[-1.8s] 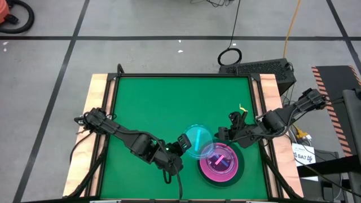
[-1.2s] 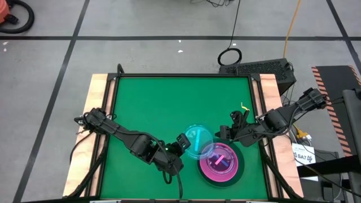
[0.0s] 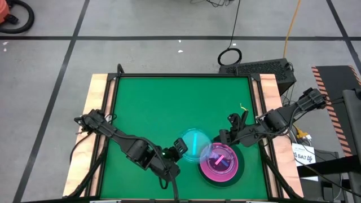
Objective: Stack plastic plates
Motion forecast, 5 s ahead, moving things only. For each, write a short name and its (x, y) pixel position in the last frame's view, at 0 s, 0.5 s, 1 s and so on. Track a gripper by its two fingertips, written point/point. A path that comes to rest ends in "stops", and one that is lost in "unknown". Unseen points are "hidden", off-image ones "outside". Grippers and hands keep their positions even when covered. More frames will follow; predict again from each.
translucent blue plastic plate: (195, 145) (197, 144) (199, 142) (209, 137) (219, 145) (223, 158) stops
robot's left gripper: (182, 156)/(182, 156) (186, 154)/(185, 154) (192, 154)/(190, 157) (199, 147)/(196, 158) (198, 145)/(200, 158) (197, 136)/(200, 148) (197, 133)/(201, 144) (207, 120)/(213, 130) (204, 109)/(205, 113) (164, 92)/(164, 92) (151, 100)/(151, 100)
robot's right gripper: (214, 140)/(218, 139) (210, 141)/(213, 141) (212, 141)/(212, 140) (223, 130)/(223, 130) (234, 139)/(234, 139) (235, 151)/(235, 151) (232, 149)/(234, 147) (235, 152)/(237, 147) (232, 130)/(232, 125) (232, 114)/(232, 114) (223, 126)/(223, 126)

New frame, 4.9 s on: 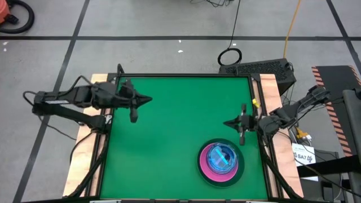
robot's left gripper: (153, 98)/(153, 98) (151, 109)/(151, 109) (150, 116)/(150, 116) (146, 112)/(146, 112) (141, 111)/(141, 111) (140, 111)/(140, 111) (141, 114)/(141, 114) (141, 119)/(141, 119) stops
robot's right gripper: (224, 122)/(224, 122) (220, 131)/(220, 131) (220, 131)/(220, 131) (221, 131)/(221, 131) (222, 128)/(222, 128) (224, 126)/(224, 126) (225, 122)/(225, 122) stops

